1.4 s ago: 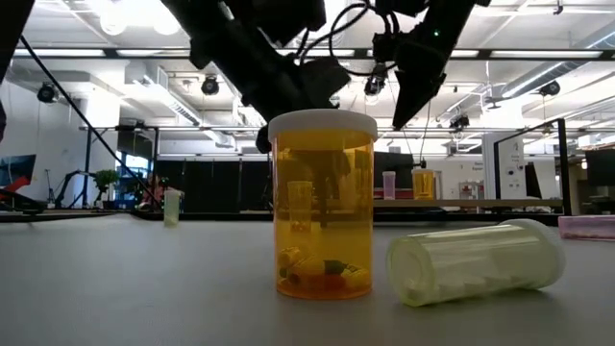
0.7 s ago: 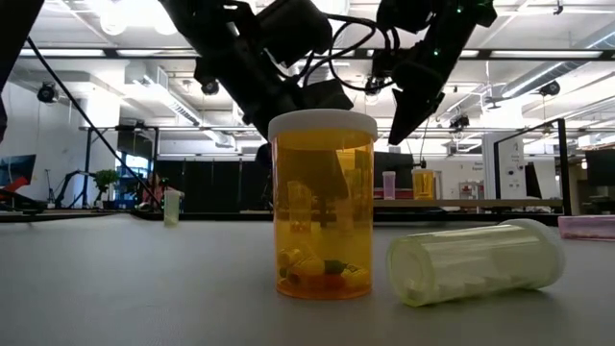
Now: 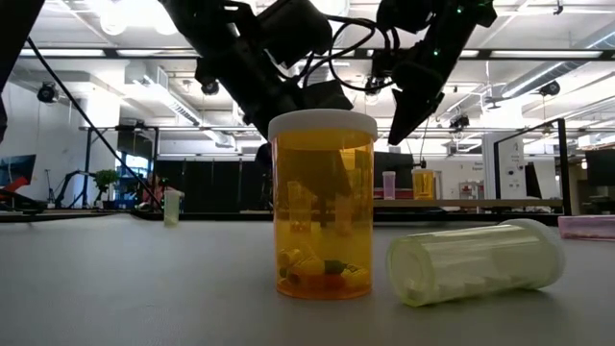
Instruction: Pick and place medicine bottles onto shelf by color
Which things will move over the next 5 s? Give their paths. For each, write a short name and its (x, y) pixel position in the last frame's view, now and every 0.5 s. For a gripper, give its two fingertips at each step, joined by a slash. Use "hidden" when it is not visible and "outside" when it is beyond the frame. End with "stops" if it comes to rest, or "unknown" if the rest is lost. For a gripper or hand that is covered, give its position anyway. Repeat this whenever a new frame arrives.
pink pill bottle: (344, 209) (344, 209) (344, 209) (344, 209) (344, 209) (344, 209) (361, 200) (383, 189) (405, 178) (399, 182) (396, 185)
robot's left gripper: (334, 198)/(350, 195) (293, 159)/(306, 152) (222, 157)/(237, 145) (220, 165)/(235, 149) stops
robot's right gripper: (391, 142)/(393, 144) (379, 139)/(381, 141) (353, 128)/(351, 132) (350, 139)/(349, 146) (337, 172)/(335, 174) (337, 190)/(335, 190) (337, 191)/(336, 191) (370, 151)/(371, 151) (397, 169)/(403, 169) (389, 174)/(396, 174) (391, 179)/(399, 178)

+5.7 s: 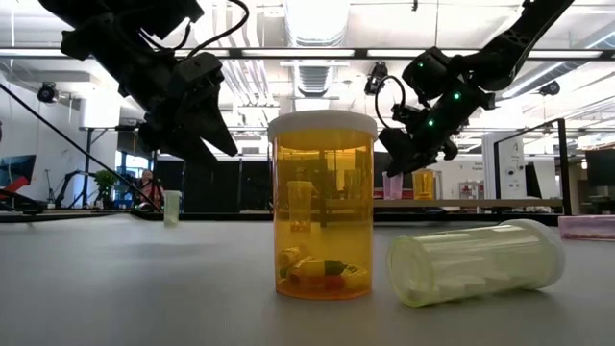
robot's left gripper: (220, 167)/(235, 153) (220, 167)/(235, 153) (220, 167)/(234, 153) (230, 164)/(243, 151) (223, 165)/(235, 154) (195, 179)/(205, 166) (180, 181)/(191, 169) (180, 181)/(191, 169) (181, 181)/(192, 170) (181, 181)/(191, 170) (168, 187)/(176, 178)
robot's right gripper: (389, 176)/(397, 176) (388, 176)/(397, 176) (385, 170)/(394, 170) (388, 138)/(397, 139) (349, 108)/(352, 115) (309, 132)/(315, 140) (284, 165)/(297, 164) (285, 175)/(298, 176) (283, 188)/(297, 189) (296, 197)/(295, 183) (295, 184)/(287, 169)

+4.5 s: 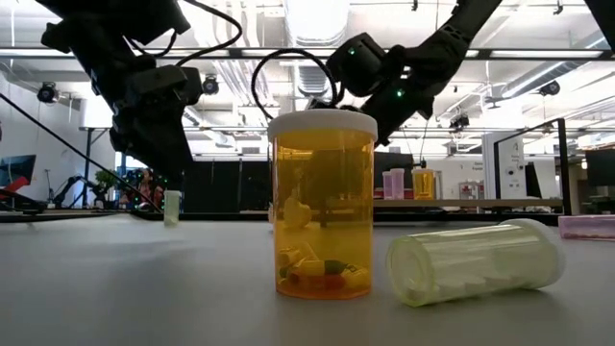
amber pill bottle with white cap: (290, 213) (290, 213) (289, 213) (289, 213) (290, 213) (293, 213) (300, 211) (317, 205) (307, 208) (281, 195) (190, 183)
robot's left gripper: (181, 181)/(191, 170) (167, 188)/(174, 179) (202, 173)/(212, 165) (258, 167)/(275, 169) (281, 201)/(303, 202) (275, 224)/(296, 228) (286, 222)/(301, 223) (301, 234)/(312, 226) (302, 237)/(312, 229) (284, 229)/(295, 214) (171, 185)/(187, 168)
robot's right gripper: (296, 197)/(294, 183) (295, 184)/(287, 169) (312, 190)/(304, 179) (339, 157)/(331, 153) (350, 157)/(343, 152) (359, 162)/(351, 157) (370, 167)/(360, 162) (393, 173)/(385, 163) (397, 177)/(391, 167) (403, 175)/(396, 166) (406, 173)/(399, 164)

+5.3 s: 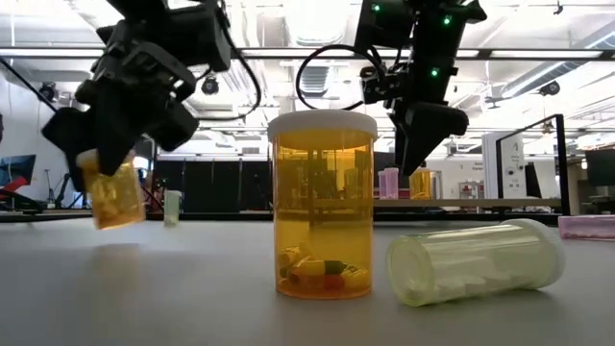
amber pill bottle with white cap: (111, 187) (97, 199) (119, 198) (126, 199) (143, 200) (156, 204) (166, 206) (170, 207) (170, 207) (175, 207) (205, 205)
robot's left gripper: (83, 189)/(106, 175) (64, 200)/(88, 185) (93, 199)/(115, 179) (93, 201)/(120, 185) (120, 204)/(150, 187) (130, 211)/(165, 196) (139, 212)/(189, 183) (131, 195)/(151, 160) (127, 206)/(119, 182) (140, 205)/(132, 197) (177, 194)/(175, 191)
robot's right gripper: (406, 172)/(398, 163) (406, 173)/(399, 163) (407, 173)/(398, 163) (403, 171)/(396, 162) (391, 168)/(386, 159) (384, 166)/(380, 157) (380, 165)/(377, 156) (377, 163)/(374, 155) (376, 163)/(373, 155) (371, 161)/(370, 153) (369, 160)/(368, 152)

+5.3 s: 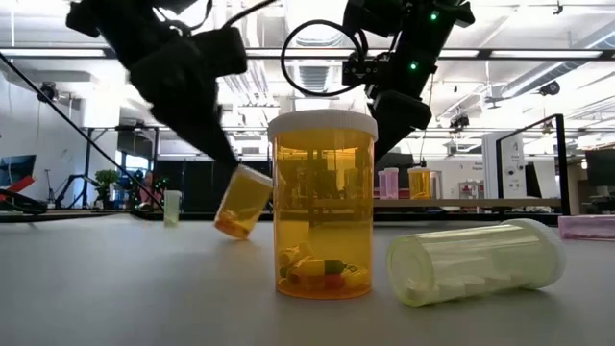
amber pill bottle with white cap: (244, 202) (291, 218) (291, 218) (291, 218) (294, 200) (298, 178) (297, 152) (274, 113) (258, 103) (251, 112) (262, 90)
robot's left gripper: (236, 169)/(235, 166) (238, 185)/(238, 184) (281, 174)/(276, 174) (316, 187)/(307, 185) (309, 224)/(301, 230) (311, 212)/(309, 215) (302, 151)/(307, 147) (280, 112)/(289, 107) (263, 106)/(272, 102) (255, 120)/(264, 114) (264, 112)/(268, 95)
robot's right gripper: (369, 160)/(367, 152) (364, 158)/(363, 150) (363, 157)/(362, 150) (357, 154)/(357, 147) (355, 154)/(356, 147) (352, 152)/(353, 145) (351, 151)/(353, 145) (299, 107)/(310, 108) (295, 104)/(304, 105) (296, 102)/(301, 109) (302, 65)/(294, 66)

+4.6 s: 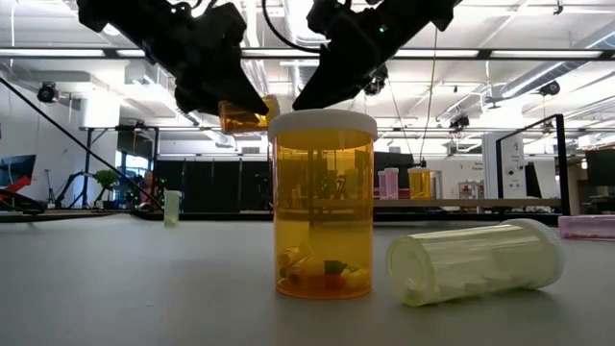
amber pill bottle with white cap: (250, 114) (265, 84) (281, 55) (290, 38) (290, 40) (291, 36) (292, 29) (293, 24) (295, 25) (330, 67) (356, 97)
robot's left gripper: (258, 121)/(265, 112) (271, 103)/(276, 84) (301, 44)/(304, 22) (301, 49)/(304, 27) (301, 48)/(304, 26) (302, 47)/(304, 25) (305, 34)/(306, 10) (306, 30)/(306, 5) (304, 39)/(307, 7) (302, 48)/(309, 10) (296, 61)/(306, 28)
robot's right gripper: (296, 103)/(300, 109) (312, 35)/(300, 38) outside/(317, 6) (317, 10)/(306, 18) (319, 21)/(308, 27) (312, 16)/(302, 24) (313, 19)/(301, 22) (311, 19)/(302, 21) (311, 20)/(303, 21) (335, 51)/(325, 52) (395, 120)/(388, 116)

